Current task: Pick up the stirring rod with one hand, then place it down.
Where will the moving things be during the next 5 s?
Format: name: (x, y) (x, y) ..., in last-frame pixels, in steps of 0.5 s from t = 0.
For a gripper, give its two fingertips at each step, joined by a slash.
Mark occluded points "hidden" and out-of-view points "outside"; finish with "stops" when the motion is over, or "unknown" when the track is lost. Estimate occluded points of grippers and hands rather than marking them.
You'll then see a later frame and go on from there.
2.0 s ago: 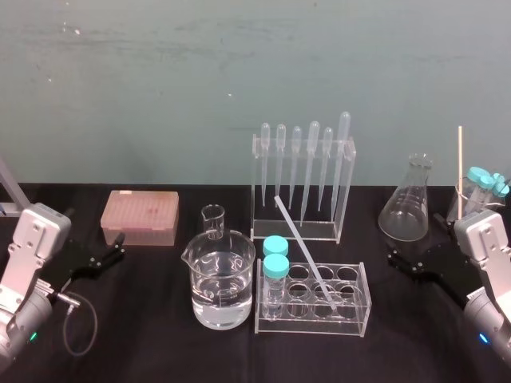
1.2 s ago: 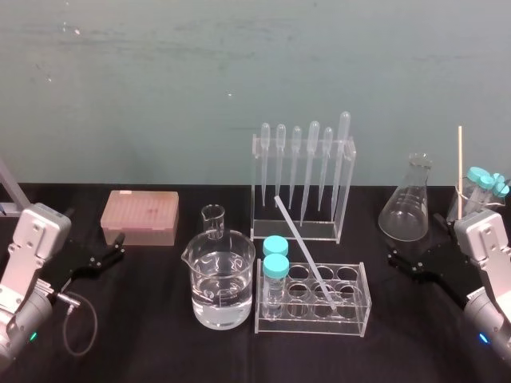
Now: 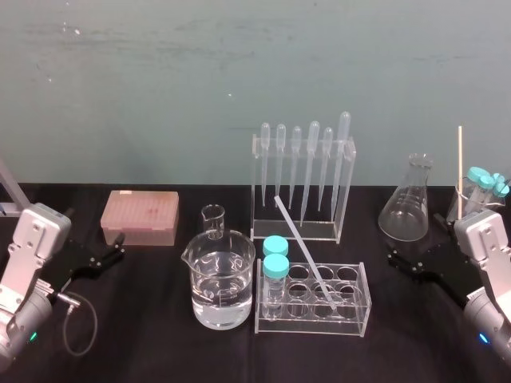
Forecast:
translucent white stirring rod: (306, 253) (306, 253) (306, 253) (306, 253) (306, 253) (306, 253) (306, 253) (310, 245) (314, 236) (321, 224) (339, 197)
robot's right gripper: (388, 239)/(432, 217) (370, 224)/(412, 200) (311, 208)/(345, 181) (276, 227)/(304, 197) (262, 228)/(289, 201) (261, 230)/(288, 203) (263, 226)/(285, 205) (271, 220)/(280, 211) (277, 217)/(279, 214) (301, 186)/(304, 183) (336, 128)/(339, 126)

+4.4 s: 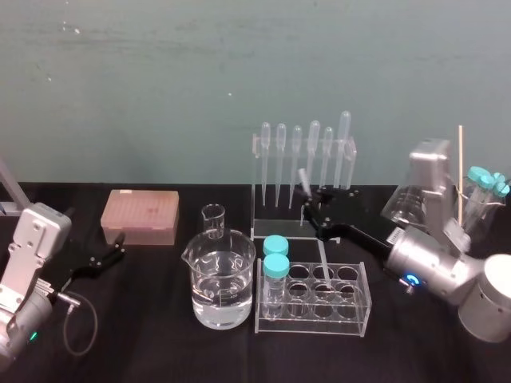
translucent white stirring rod: (317, 229) (335, 202) (354, 175) (372, 148) (366, 151) (362, 154) (361, 155) (361, 156) (358, 160) (349, 181) (340, 201)
robot's right gripper: (293, 191)/(296, 189) (328, 143)/(331, 140) (358, 102)/(361, 100) (362, 102)/(365, 99) (356, 105)/(359, 102) (350, 108)/(353, 106) (349, 110)/(352, 108) (349, 110)/(352, 107) (348, 110)/(351, 108) (348, 114)/(351, 111) (328, 157)/(331, 155)

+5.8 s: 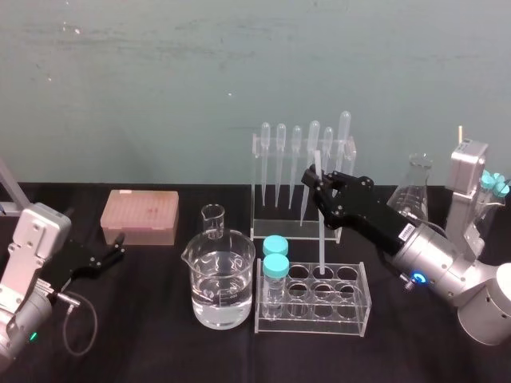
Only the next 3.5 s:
translucent white stirring rod: (321, 212) (316, 227) (314, 235) (312, 242) (310, 248) (308, 252) stops
robot's right gripper: (305, 172)/(307, 169) (298, 187)/(301, 185) (295, 200)/(298, 198) (294, 208)/(297, 206) (290, 209)/(299, 202) (281, 213)/(305, 195) (374, 195)/(417, 184) (387, 227)/(430, 220)

